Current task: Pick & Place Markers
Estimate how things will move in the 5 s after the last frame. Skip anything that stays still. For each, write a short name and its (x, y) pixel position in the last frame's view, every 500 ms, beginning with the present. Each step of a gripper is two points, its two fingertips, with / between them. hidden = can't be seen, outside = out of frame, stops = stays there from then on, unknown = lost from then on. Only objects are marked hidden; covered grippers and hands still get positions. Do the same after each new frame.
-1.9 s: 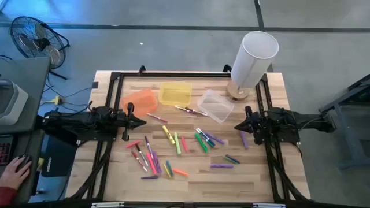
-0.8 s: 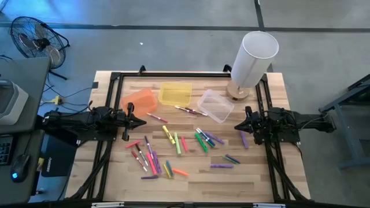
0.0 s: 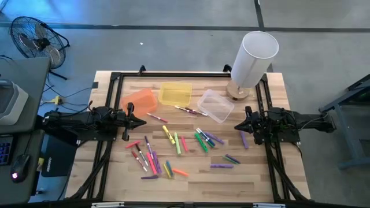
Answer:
robot's right gripper: (235, 129)/(235, 129) (235, 129)/(235, 129) (235, 129)/(235, 129) (235, 129)/(235, 129) (235, 128)/(235, 128) (234, 127)/(234, 127) (228, 119)/(228, 119) (241, 121)/(241, 121) (243, 135)/(243, 135) (242, 137)/(246, 136) (244, 138)/(246, 138)

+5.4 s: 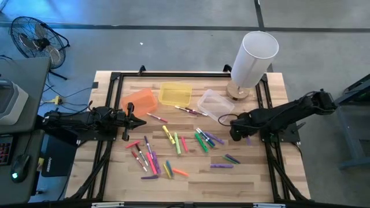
purple highlighter: (246, 136) (229, 117) (218, 105) (218, 104) hidden hidden (219, 104) stops
robot's left gripper: (147, 124)/(147, 124) (147, 124)/(147, 124) (147, 124)/(147, 124) (147, 124)/(147, 124) (147, 124)/(147, 124) (147, 124)/(147, 124) (151, 119)/(151, 119) (150, 134)/(150, 134) (141, 160)/(141, 160) (137, 165)/(140, 165) (135, 166)/(135, 170)
robot's right gripper: (244, 134)/(246, 133) (226, 108)/(228, 106) (216, 105)/(218, 104) (215, 107)/(217, 104) (217, 108)/(217, 107) (221, 118)/(221, 118) (216, 140)/(216, 140) (224, 129)/(224, 129) (229, 122)/(229, 122) stops

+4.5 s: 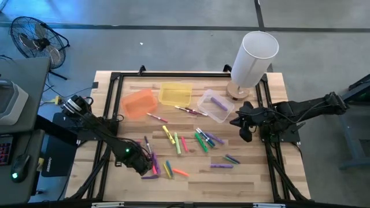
robot's left gripper: (137, 165)/(140, 165) (135, 166)/(135, 170) (135, 163)/(134, 168) (139, 159)/(137, 164) (139, 159)/(137, 164) (137, 163)/(136, 164) (144, 161)/(144, 162) (155, 121)/(155, 122) (146, 104)/(146, 104) (139, 100)/(140, 102) (145, 98)/(148, 100)
robot's right gripper: (230, 123)/(230, 123) (230, 121)/(230, 121) (230, 120)/(230, 120) (230, 118)/(230, 118) (230, 118)/(230, 118) (230, 118)/(230, 118) (230, 119)/(230, 119) (228, 118)/(228, 118) (227, 115)/(227, 115) (228, 109)/(228, 109) (228, 108)/(228, 108)

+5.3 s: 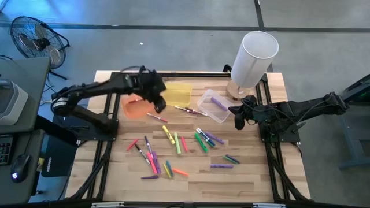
robot's left gripper: (166, 103)/(167, 104) (180, 128)/(180, 129) (174, 141)/(174, 142) (156, 133)/(156, 133) (153, 131)/(153, 131) (154, 131)/(154, 131) (154, 129)/(154, 129) (154, 127)/(154, 127) (153, 128)/(153, 128) (153, 128)/(153, 128) (154, 124)/(154, 124)
robot's right gripper: (228, 109)/(228, 109) (228, 109)/(228, 109) (228, 114)/(228, 114) (230, 141)/(230, 141) (233, 153)/(233, 153) (234, 157)/(235, 155) (232, 159)/(233, 156) (233, 155)/(233, 154) (217, 133)/(218, 132) (177, 100)/(177, 99) (177, 94)/(177, 93)

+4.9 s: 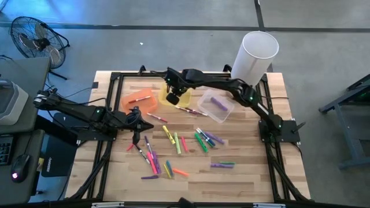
white marker with dark brown cap: (142, 154) (142, 154) (142, 154) (142, 154) (142, 154) hidden hidden hidden hidden hidden (142, 106)
pink highlighter: (152, 163) (152, 163) (152, 163) (152, 163) (152, 163) (152, 163) (152, 163) (156, 160) (160, 158) stops
purple highlighter: (157, 162) (157, 162) (157, 162) (157, 162) (157, 162) (157, 162) (157, 162) (162, 160) (168, 158) stops
white marker with purple cap: (149, 147) (149, 147) (149, 147) (149, 147) (149, 147) hidden hidden hidden (164, 141) stops
robot's left gripper: (154, 126)/(154, 126) (153, 121)/(153, 121) (153, 123)/(154, 126) (153, 123)/(154, 128) (147, 133)/(146, 139) (141, 145)/(139, 150) (142, 149)/(139, 154) (140, 151)/(139, 155) (139, 155)/(139, 156) (151, 149)/(151, 150) (148, 111)/(148, 111)
robot's right gripper: (175, 93)/(176, 92) (177, 96)/(178, 94) (178, 95)/(178, 95) (185, 122)/(185, 122) (206, 137)/(206, 137) (230, 141)/(230, 141) (231, 140)/(231, 140) (231, 140)/(231, 140) (231, 140)/(231, 140) (229, 134)/(229, 134) (226, 131)/(226, 131)

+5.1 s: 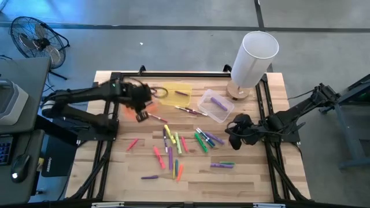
purple highlighter: (214, 138) (214, 138) (214, 138) (214, 138) (214, 138) (214, 138) (214, 138) (214, 137) (213, 136) (210, 120) hidden
robot's left gripper: (144, 105)/(145, 106) (137, 104)/(137, 105) (139, 100)/(141, 104) (160, 109)/(161, 109) (176, 129)/(176, 129) (165, 135)/(165, 135) (154, 129)/(154, 129) (150, 128)/(150, 128) stops
robot's right gripper: (225, 132)/(225, 132) (223, 131)/(223, 131) (223, 131)/(223, 131) (223, 131)/(223, 131) (223, 131)/(223, 131) (220, 134)/(220, 134) (220, 144)/(222, 140) (223, 145)/(225, 141) (221, 143)/(222, 141) (214, 125)/(216, 123) (222, 114)/(223, 112)

